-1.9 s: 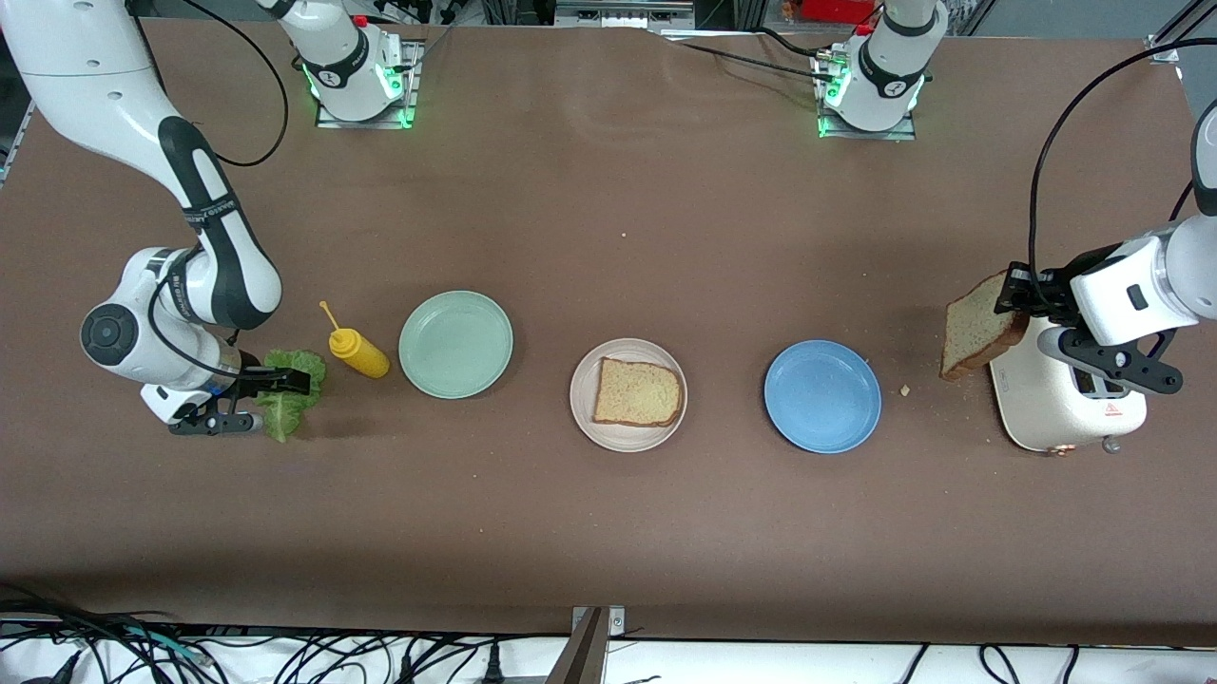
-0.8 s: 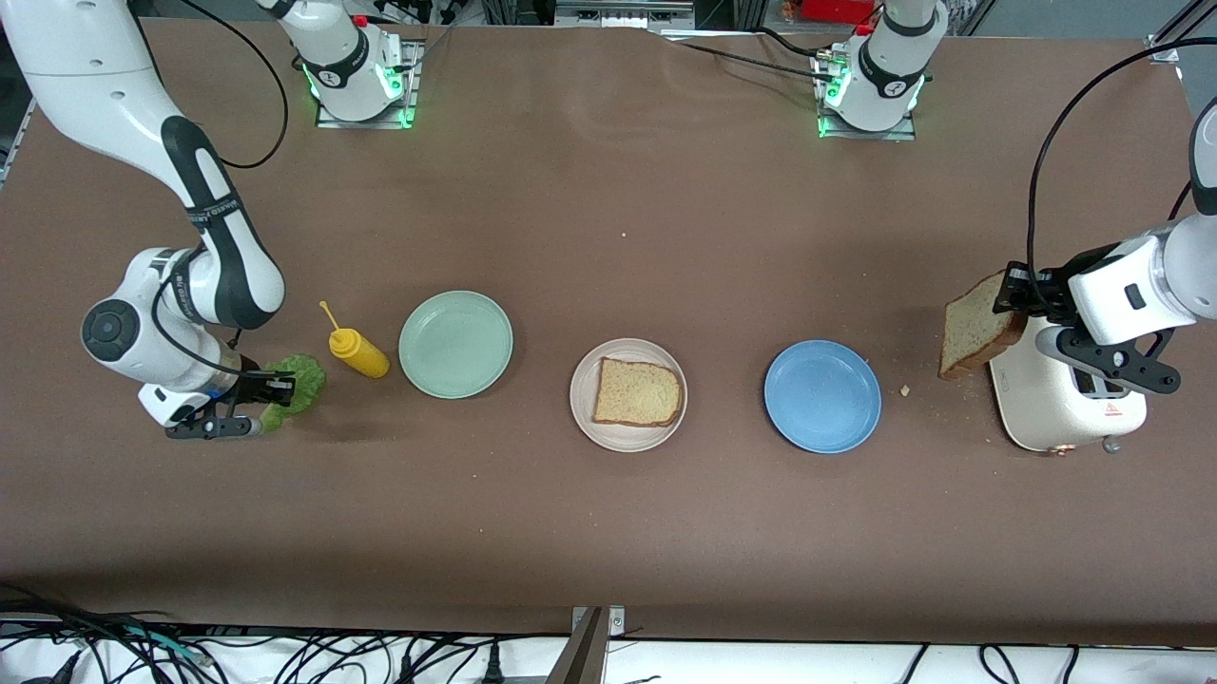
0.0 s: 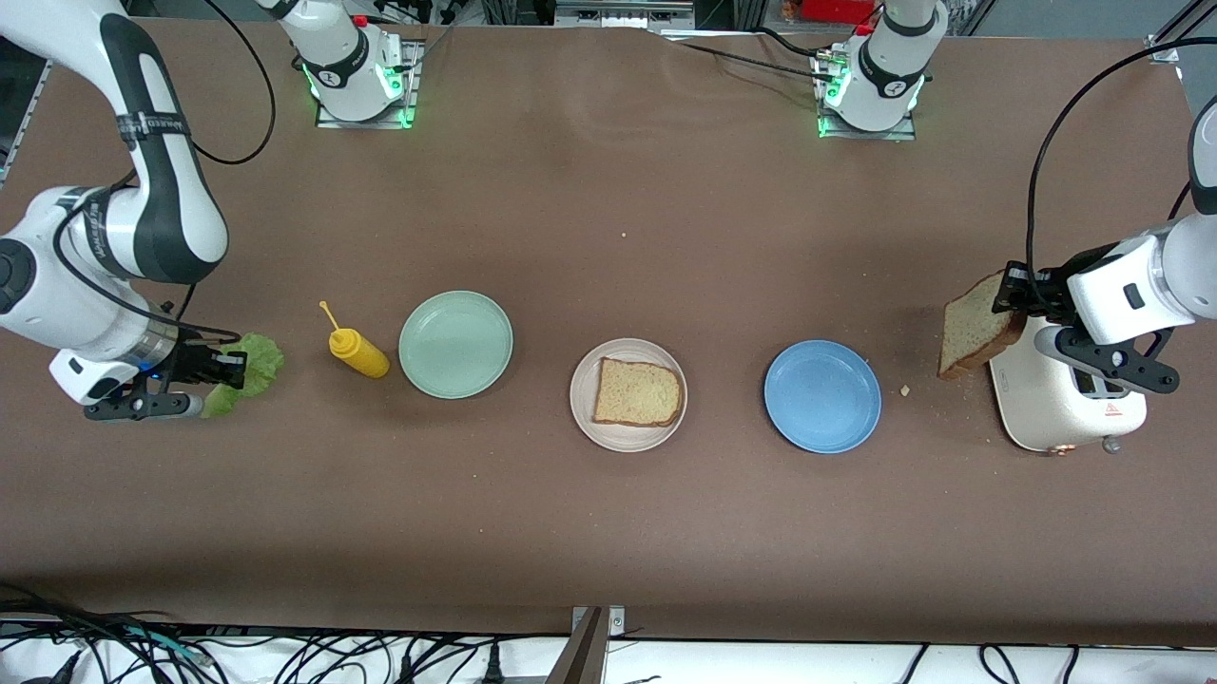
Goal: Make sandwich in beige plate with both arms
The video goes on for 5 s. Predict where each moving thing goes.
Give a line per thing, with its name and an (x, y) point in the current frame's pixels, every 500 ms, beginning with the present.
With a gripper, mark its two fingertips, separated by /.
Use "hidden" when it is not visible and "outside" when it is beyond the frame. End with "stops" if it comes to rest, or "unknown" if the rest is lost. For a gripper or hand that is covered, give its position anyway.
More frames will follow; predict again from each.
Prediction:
green lettuce leaf: (243, 372) (268, 363) (361, 351) (461, 356) (550, 367) (596, 373) (622, 374) (631, 381) stops
robot's right gripper: (232, 383)/(236, 383) (238, 373)/(243, 372) (352, 362)/(356, 361) (462, 365)/(466, 364) (541, 377)/(545, 376) (588, 383)/(592, 382) (612, 381)/(616, 379) (608, 384)/(635, 375) (604, 391)/(635, 380) (561, 386)/(610, 367) (482, 373)/(534, 357)

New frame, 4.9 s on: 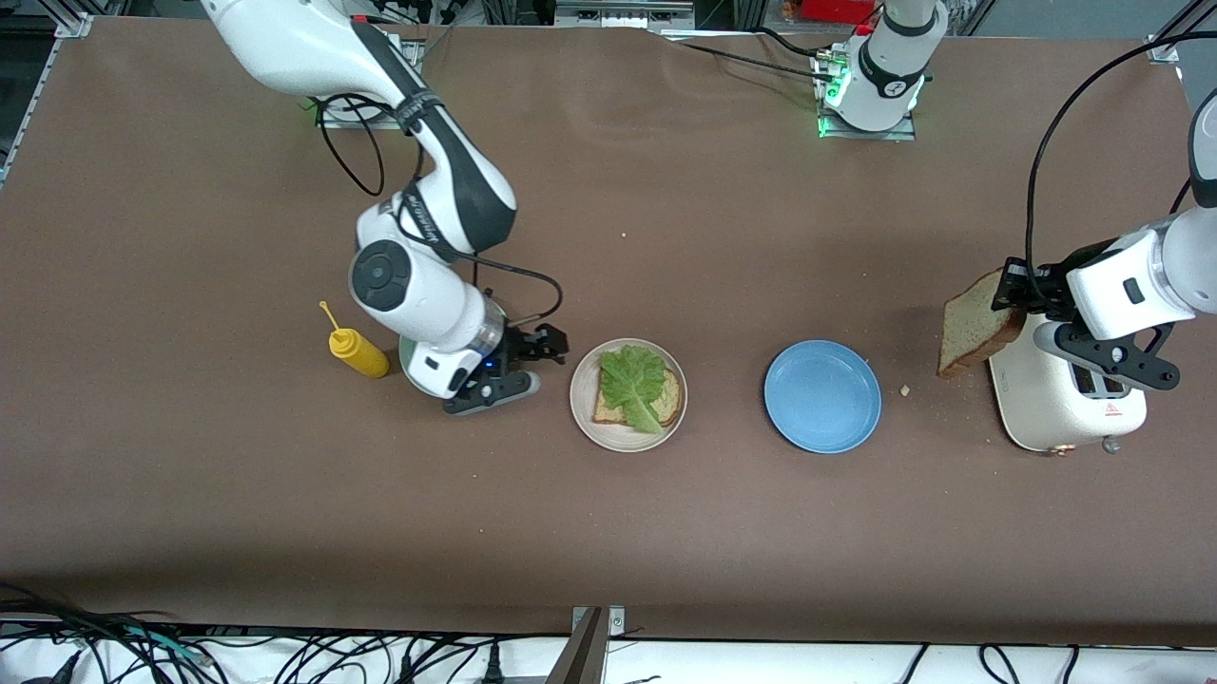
slice of brown bread: (979, 323) (934, 306) (815, 302) (695, 353) (643, 380) (637, 390) (637, 398) stops
robot's left gripper: (996, 302)/(1001, 304) (953, 285)/(958, 288) (833, 291)/(837, 294) (711, 345)/(713, 346) (657, 369)/(660, 370) (652, 383)/(654, 384) (648, 381)/(666, 392) (676, 377)/(703, 395) (729, 357)/(774, 378) (797, 316)/(858, 339) (926, 287)/(1002, 298)
robot's right gripper: (508, 377)/(559, 361) (386, 360)/(444, 349) (289, 349)/(351, 345) (222, 338)/(287, 339) (163, 306)/(234, 309) (124, 278)/(198, 285) (99, 246)/(174, 254) (78, 247)/(154, 257) (61, 247)/(138, 259) (65, 248)/(142, 259) (87, 251)/(162, 260)

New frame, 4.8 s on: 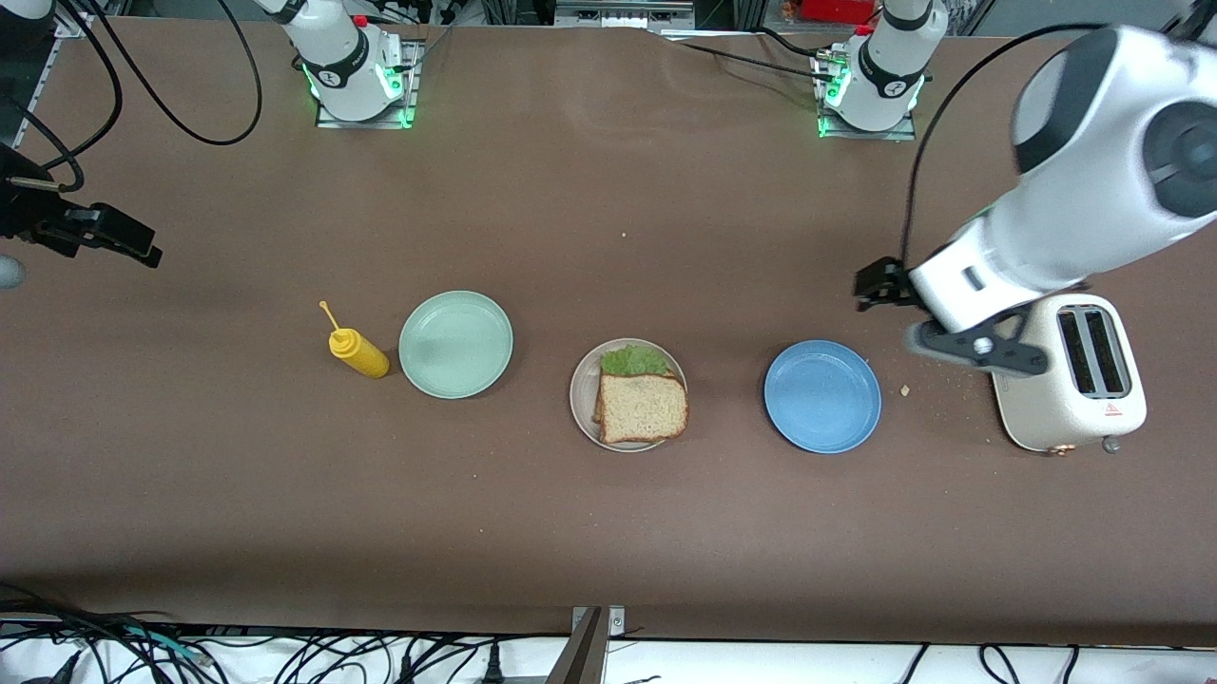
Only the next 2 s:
robot's left gripper: (869, 302)/(940, 319) (923, 233)/(1000, 245) (929, 231)/(1004, 240) (935, 233)/(1011, 241) (937, 236)/(1013, 245)

